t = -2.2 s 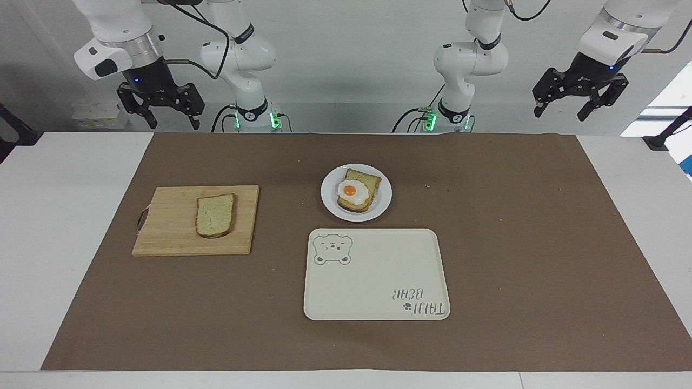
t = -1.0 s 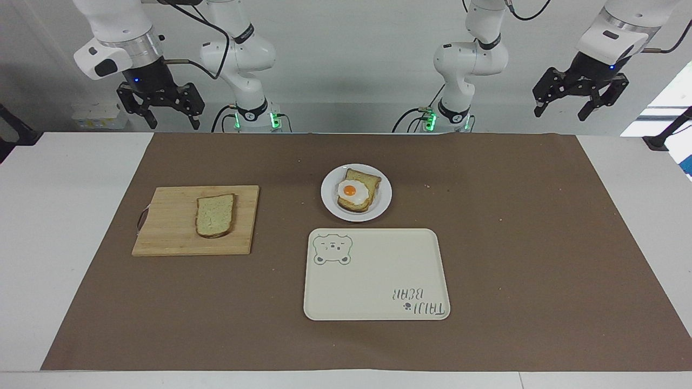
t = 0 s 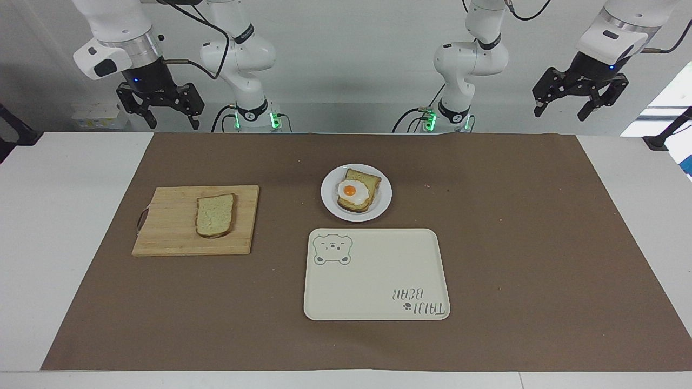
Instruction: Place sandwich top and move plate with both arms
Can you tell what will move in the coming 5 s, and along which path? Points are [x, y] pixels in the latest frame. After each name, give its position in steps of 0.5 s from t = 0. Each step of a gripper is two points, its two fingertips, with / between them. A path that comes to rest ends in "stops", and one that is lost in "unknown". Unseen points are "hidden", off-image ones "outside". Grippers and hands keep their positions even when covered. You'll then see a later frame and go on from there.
robot's right gripper: [155, 126]/[195, 127] [155, 126]/[194, 127] [154, 126]/[194, 127] [155, 126]/[195, 127] [155, 127]/[194, 128] [161, 139]/[199, 137] [163, 174]/[198, 171] [160, 204]/[193, 200] [175, 220]/[206, 215] [181, 219]/[210, 212] [189, 218]/[207, 214]

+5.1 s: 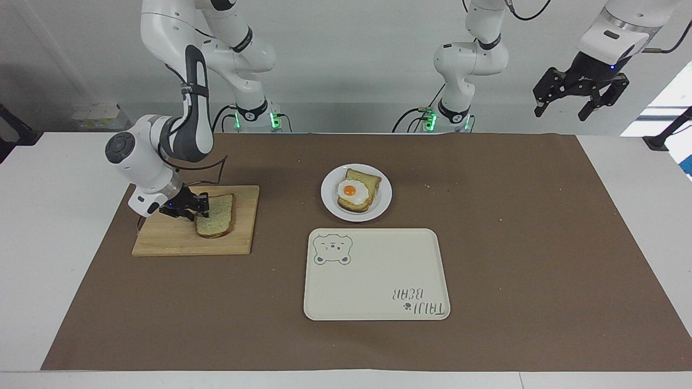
plain bread slice: [215, 215] [215, 215] [216, 209] [242, 201] [285, 196] [330, 191] [358, 188] stops
robot's left gripper: [540, 114]/[581, 117] [540, 114]/[581, 117] [540, 114]/[581, 117] [540, 114]/[581, 117] [540, 114]/[581, 117] [540, 114]/[581, 117] [541, 114]/[582, 117] [541, 114]/[582, 117] [538, 113]/[579, 116] [538, 113]/[579, 116] [512, 116]/[548, 125]
robot's right gripper: [192, 218]/[206, 215] [198, 217]/[202, 217] [195, 211]/[198, 211] [228, 196]/[230, 196] [262, 193]/[265, 193] [316, 188]/[319, 188] [343, 184]/[346, 184] [341, 187]/[344, 187] [340, 188]/[345, 187] [315, 198]/[340, 194] [266, 204]/[298, 202]

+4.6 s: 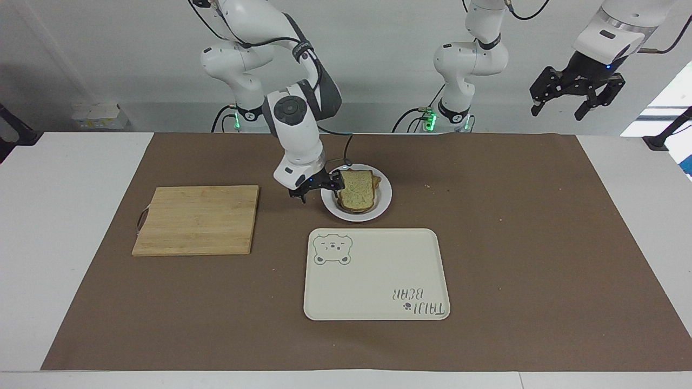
robot's left gripper: [536, 113]/[577, 116] [505, 123]/[539, 132] [452, 157]/[476, 168] [427, 165]/[441, 181] [418, 165]/[426, 181] [408, 172]/[413, 186] [396, 172]/[399, 183] [384, 174]/[387, 183] [384, 179]/[387, 186] [383, 184]/[386, 191] [380, 187]/[383, 191]
robot's right gripper: [305, 201]/[334, 197] [259, 201]/[291, 199] [227, 171]/[262, 172] [190, 163]/[224, 165] [169, 141]/[205, 145] [158, 127]/[197, 129] [152, 128]/[191, 129] [153, 130]/[192, 130] [149, 129]/[189, 130] stops

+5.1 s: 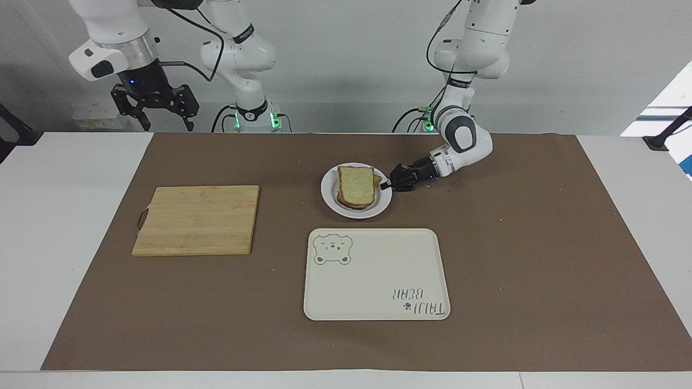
plain bread slice: [357, 185] [358, 188] [373, 201] [384, 218] [388, 246] [379, 255] stops
round white plate: [356, 190] [356, 192] [370, 204] [381, 222] [385, 248] [378, 257] stops
bread slice with fried egg: [358, 188] [358, 191] [372, 203] [382, 221] [387, 247] [379, 256] stops
robot's left gripper: [381, 189]/[382, 190] [382, 190]/[382, 191] [393, 199]/[393, 199] [408, 214]/[408, 214] [415, 239]/[416, 239] [403, 248]/[404, 248] [409, 250]/[414, 253] [432, 242]/[449, 253] [473, 223]/[503, 240] [528, 178]/[567, 193] [548, 133]/[590, 142]

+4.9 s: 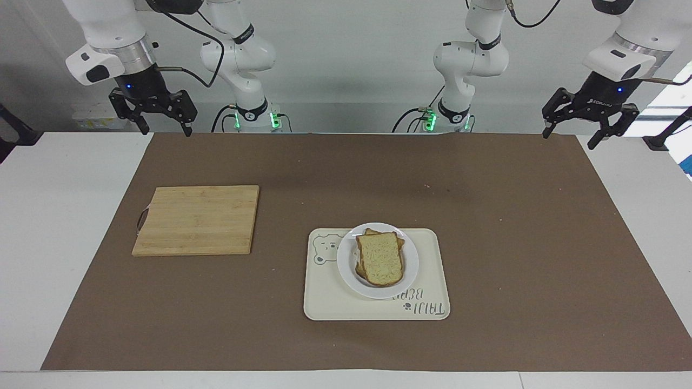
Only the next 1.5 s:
robot's left gripper: [547, 136]/[589, 146] [552, 124]/[594, 132] [556, 122]/[599, 128] [546, 121]/[588, 126]

